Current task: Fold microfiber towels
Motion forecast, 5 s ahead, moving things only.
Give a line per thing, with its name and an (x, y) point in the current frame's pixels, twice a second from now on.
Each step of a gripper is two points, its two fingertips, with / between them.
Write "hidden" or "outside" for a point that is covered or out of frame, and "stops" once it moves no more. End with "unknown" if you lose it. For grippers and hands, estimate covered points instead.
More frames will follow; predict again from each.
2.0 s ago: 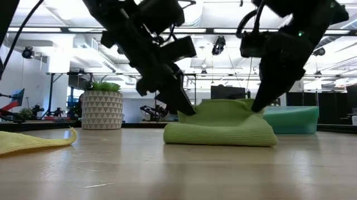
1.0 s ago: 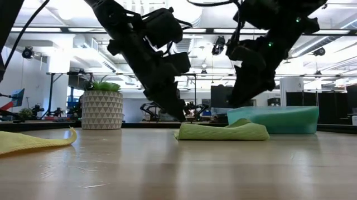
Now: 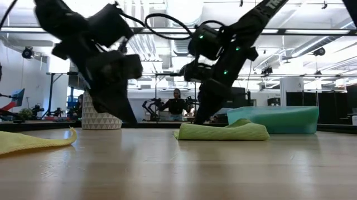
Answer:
green microfiber towel: (222, 131) (215, 131) (214, 131) (206, 130) (195, 129) (184, 128) (180, 127) (176, 126) (175, 127) stops
robot's left gripper: (134, 122)/(134, 122) (130, 112)/(130, 112) (135, 114)/(135, 114) (137, 114)/(137, 114) (137, 114)/(137, 114) (144, 116)/(144, 116) (155, 138)/(155, 138) (154, 139)/(154, 139) (154, 138)/(154, 138) (153, 127)/(153, 127) (154, 115)/(154, 115)
robot's right gripper: (195, 126)/(195, 126) (188, 125)/(188, 124) (193, 131)/(193, 129) (193, 130)/(193, 130) (178, 115)/(178, 115) (161, 118)/(161, 118) (152, 115)/(152, 115) (147, 111)/(147, 111) (148, 117)/(148, 117) (148, 102)/(150, 103) (174, 113)/(177, 117)

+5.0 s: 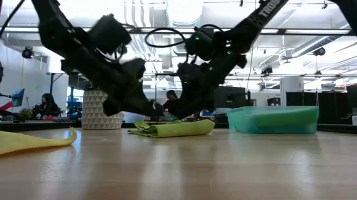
green microfiber towel: (173, 129) (171, 129) (169, 130) (169, 131) (187, 135) (202, 139) (229, 139) (258, 139) (263, 139) stops
robot's left gripper: (154, 115)/(154, 115) (146, 127)/(146, 127) (145, 123)/(145, 123) (147, 112)/(147, 112) (148, 78)/(148, 78) (142, 117)/(142, 117) (188, 141)/(188, 141) (219, 83)/(219, 83) (224, 92)/(224, 92) (211, 137)/(211, 137) (216, 96)/(216, 96)
robot's right gripper: (174, 113)/(177, 117) (195, 128)/(196, 129) (183, 115)/(184, 116) (185, 135)/(186, 136) (217, 103)/(220, 105) (246, 97)/(248, 98) (272, 92)/(272, 93) (305, 69)/(301, 73) (311, 86)/(292, 95) (342, 144)/(287, 138) (335, 114)/(286, 118)

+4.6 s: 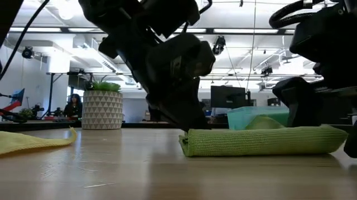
green microfiber towel: (263, 139) (264, 140) (264, 140) (264, 140) (263, 139) (259, 139) (270, 141) (273, 142) (273, 142) (274, 135) (279, 112)
robot's left gripper: (210, 137)/(210, 137) (214, 91)/(214, 91) (211, 97)/(208, 87) (212, 128)/(208, 121) (205, 150)/(209, 150) (196, 144)/(196, 142) (203, 114)/(201, 104) (224, 125)/(232, 128) (218, 138)/(224, 144) (217, 147)/(219, 149) (225, 79)/(225, 79)
robot's right gripper: (347, 155)/(290, 146) (340, 109)/(289, 115) (356, 127)/(299, 128) (348, 131)/(292, 129) (356, 165)/(300, 154) (350, 161)/(305, 153) outside/(315, 128) outside/(322, 137) outside/(326, 145) (354, 155)/(336, 152) outside

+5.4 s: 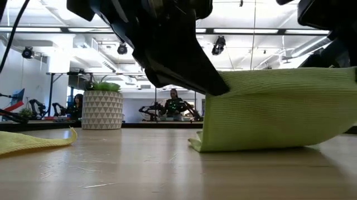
green microfiber towel: (277, 109) (276, 107) (274, 106) (257, 119) (226, 122) (203, 113) (198, 115) (203, 119) (200, 117) (200, 118) (198, 118)
robot's left gripper: (222, 89)/(222, 89) (219, 98)/(219, 98) (217, 82)/(217, 82) (203, 112)/(203, 112) (192, 110)/(192, 110) (149, 97)/(149, 97) (140, 68)/(136, 63) (171, 66)/(174, 46) (201, 92)/(201, 92) (207, 127)/(207, 127) (198, 124)/(198, 124)
robot's right gripper: outside (322, 92)/(321, 93) outside (313, 92)/(312, 92) (265, 102)/(265, 102) (249, 108)/(249, 108) (259, 89)/(259, 89) (274, 96)/(274, 96) (260, 82)/(260, 82) (258, 83)/(258, 83) (258, 83)/(258, 83)

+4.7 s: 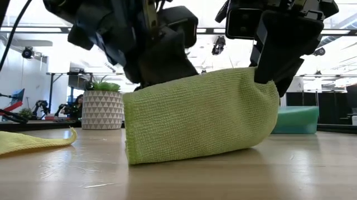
green microfiber towel: (199, 118) (197, 119) (194, 120) (196, 123) (195, 128) (193, 130) (192, 131) (193, 133) (194, 135) (195, 136) (196, 137)
robot's left gripper: (213, 100)/(213, 100) (197, 127)/(197, 127) (192, 141)/(192, 141) (194, 141)/(194, 141) (195, 141)/(195, 141) (196, 140)/(196, 140) (199, 110)/(200, 106) (205, 76)/(208, 67) (186, 131)/(186, 131) (146, 131)/(146, 131) (158, 108)/(158, 108)
robot's right gripper: (258, 83)/(258, 83) (255, 84)/(255, 84) (235, 90)/(235, 90) (234, 105)/(234, 105) (234, 120)/(234, 120) (229, 138)/(229, 138) (229, 141)/(229, 141) stops

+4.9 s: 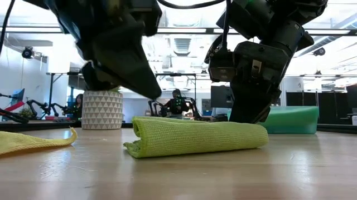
green microfiber towel: (196, 137) (196, 138) (195, 137) (197, 140) (198, 143) (200, 145) (203, 146) (203, 146) (203, 147) (205, 146) (207, 146)
robot's left gripper: (160, 94)/(160, 94) (147, 132)/(147, 132) (145, 125)/(145, 125) (159, 127)/(159, 127) (159, 151)/(159, 151) (174, 130)/(174, 130) (156, 147)/(156, 147) (174, 129)/(174, 129) (185, 104)/(185, 104) (186, 145)/(186, 145) (186, 152)/(186, 152)
robot's right gripper: (229, 142)/(229, 142) (227, 136)/(228, 138) (226, 80)/(229, 87) (241, 71)/(265, 102) (218, 105)/(262, 158) (207, 111)/(244, 155) (216, 107)/(258, 157) (234, 114)/(280, 165) (245, 120)/(286, 158) (229, 121)/(264, 151) (217, 116)/(248, 146)

